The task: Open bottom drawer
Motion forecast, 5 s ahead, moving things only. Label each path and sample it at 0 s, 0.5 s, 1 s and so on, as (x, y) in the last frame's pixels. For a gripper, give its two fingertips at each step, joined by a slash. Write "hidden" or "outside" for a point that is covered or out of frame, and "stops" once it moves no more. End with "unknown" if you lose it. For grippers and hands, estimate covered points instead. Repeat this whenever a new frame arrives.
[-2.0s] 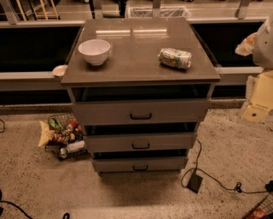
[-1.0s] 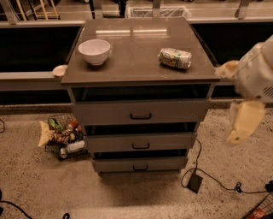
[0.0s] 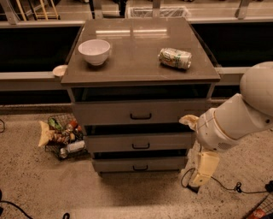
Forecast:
robot gripper: (180, 121)/(192, 185) (176, 138)/(190, 196) (170, 154)/(182, 208) (166, 163)/(176, 214) (167, 165)/(176, 213) (168, 166)/(177, 211) (169, 166)/(176, 207) (167, 165)/(175, 206) (162, 163)/(173, 201) (158, 159)/(166, 193) (156, 157)/(163, 190)

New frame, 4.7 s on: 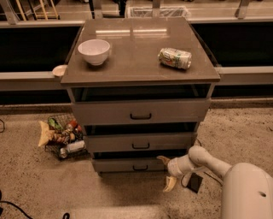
grey drawer with black handle: (140, 162) (140, 162) (140, 162) (140, 162) (140, 162) (140, 162) (140, 162) (140, 162) (140, 167) (140, 171) (140, 171)
robot gripper: (157, 157)/(164, 191) (156, 157)/(162, 190) (155, 156)/(161, 189) (154, 155)/(159, 188) (152, 154)/(157, 186) (150, 153)/(156, 185) (148, 155)/(154, 186) (147, 157)/(151, 183) (147, 167)/(150, 181) (148, 174)/(150, 183) (146, 167)/(154, 189)

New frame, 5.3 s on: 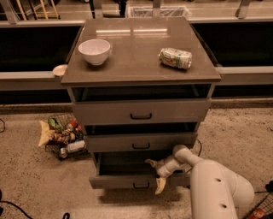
grey drawer with black handle: (140, 171) (140, 171) (140, 173) (141, 179) (141, 180) (141, 180) (141, 182) (141, 182) (141, 184) (141, 186) (142, 188)
robot gripper: (145, 161)/(156, 193) (146, 170)/(155, 199) (146, 176)/(152, 201) (147, 190)/(151, 202) (147, 193)/(151, 204) (147, 192)/(151, 204) (147, 195)/(154, 212) (148, 195)/(162, 217) (150, 199)/(163, 217) (150, 204)/(162, 217) (150, 209)/(160, 217)

